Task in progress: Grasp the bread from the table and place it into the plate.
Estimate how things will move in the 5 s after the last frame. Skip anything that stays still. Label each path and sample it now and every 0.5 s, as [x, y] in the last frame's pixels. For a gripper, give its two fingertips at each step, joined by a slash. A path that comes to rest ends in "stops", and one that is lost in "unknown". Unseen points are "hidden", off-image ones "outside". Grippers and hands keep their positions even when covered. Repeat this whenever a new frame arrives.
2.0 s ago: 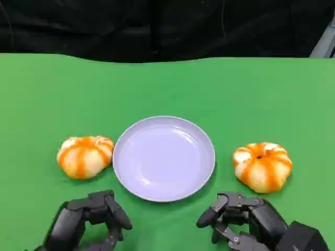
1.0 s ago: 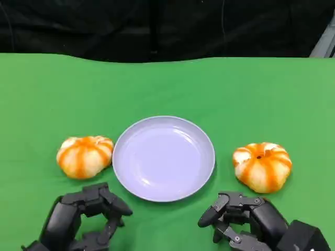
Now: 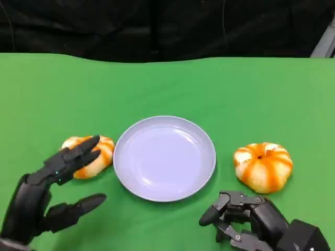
orange-striped bread roll: [85, 156] [85, 156] [85, 156] [85, 156] [85, 156] [86, 156] [87, 156] [84, 151] [80, 145] [82, 135] [102, 125]
left gripper: [105, 196]/[99, 136] [92, 183]/[92, 126] [92, 180]/[97, 128] [96, 187]/[99, 136] [99, 184]/[101, 138] [98, 181]/[102, 139] [96, 178]/[104, 140] [92, 172]/[100, 137] [88, 164]/[94, 132] [89, 155]/[95, 124] [107, 149]/[113, 118]

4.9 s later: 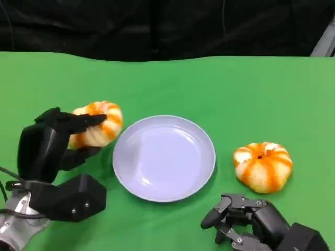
orange-striped bread roll: [95, 124] [129, 129] [154, 142] [166, 150] [162, 157] [169, 162] [176, 167] stops
left gripper: [101, 147]/[106, 117] [130, 154]/[140, 123] [153, 167]/[166, 138] [164, 171]/[179, 143] [161, 173]/[176, 145] [165, 168]/[176, 132] [169, 164]/[176, 119] [156, 148]/[158, 100] [140, 140]/[138, 89] [123, 143]/[119, 93] [116, 145]/[111, 97]

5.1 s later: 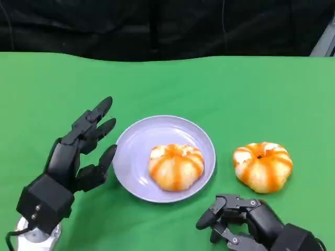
left gripper: [116, 145]/[111, 97] [97, 156]/[87, 110] [94, 185]/[85, 143] [91, 189]/[81, 149] [91, 193]/[81, 155] [91, 193]/[82, 155] [92, 193]/[83, 156] [93, 199]/[86, 161] [102, 206]/[94, 168] [104, 213]/[111, 191] [100, 219]/[117, 215]

